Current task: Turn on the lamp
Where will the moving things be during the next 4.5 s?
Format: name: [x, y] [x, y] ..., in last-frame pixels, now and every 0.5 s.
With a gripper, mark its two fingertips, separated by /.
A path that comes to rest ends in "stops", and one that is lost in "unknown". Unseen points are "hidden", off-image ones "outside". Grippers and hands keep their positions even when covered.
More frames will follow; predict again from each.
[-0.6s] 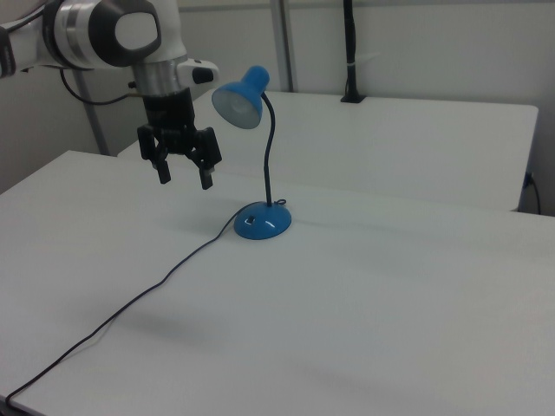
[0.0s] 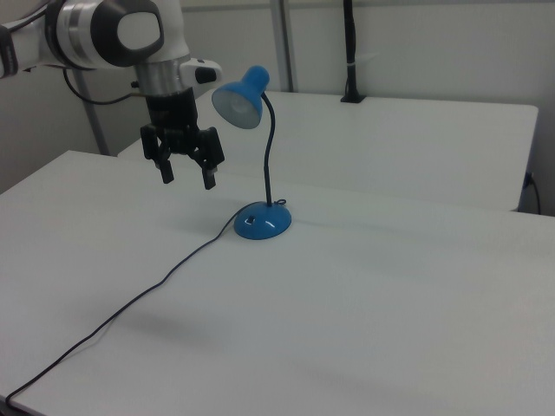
black robot gripper: [169, 182]/[211, 187] [191, 186]/[216, 189] [213, 191]/[220, 192] [241, 206]/[245, 206] [248, 215]/[253, 215] [249, 220]/[253, 220] [249, 220]/[253, 220] [242, 210]/[247, 210] [236, 199]/[240, 199] [177, 175]/[211, 181]

